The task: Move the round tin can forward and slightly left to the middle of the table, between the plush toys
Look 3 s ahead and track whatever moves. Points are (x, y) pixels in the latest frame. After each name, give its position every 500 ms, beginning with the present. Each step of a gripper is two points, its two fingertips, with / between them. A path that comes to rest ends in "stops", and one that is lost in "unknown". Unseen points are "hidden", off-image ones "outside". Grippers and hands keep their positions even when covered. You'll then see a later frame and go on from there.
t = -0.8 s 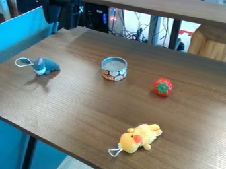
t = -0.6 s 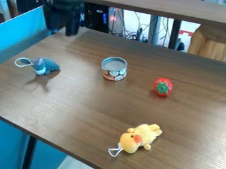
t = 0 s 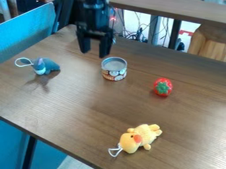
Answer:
round tin can: (114, 69) (114, 69) (114, 68) (106, 76) (96, 88) (92, 92) (92, 92)
black robot gripper: (85, 53)/(103, 57) (98, 54)/(116, 58) (101, 57)/(118, 64) (90, 66)/(107, 76) (72, 76)/(89, 87) (57, 75)/(75, 86) (53, 59)/(71, 68)

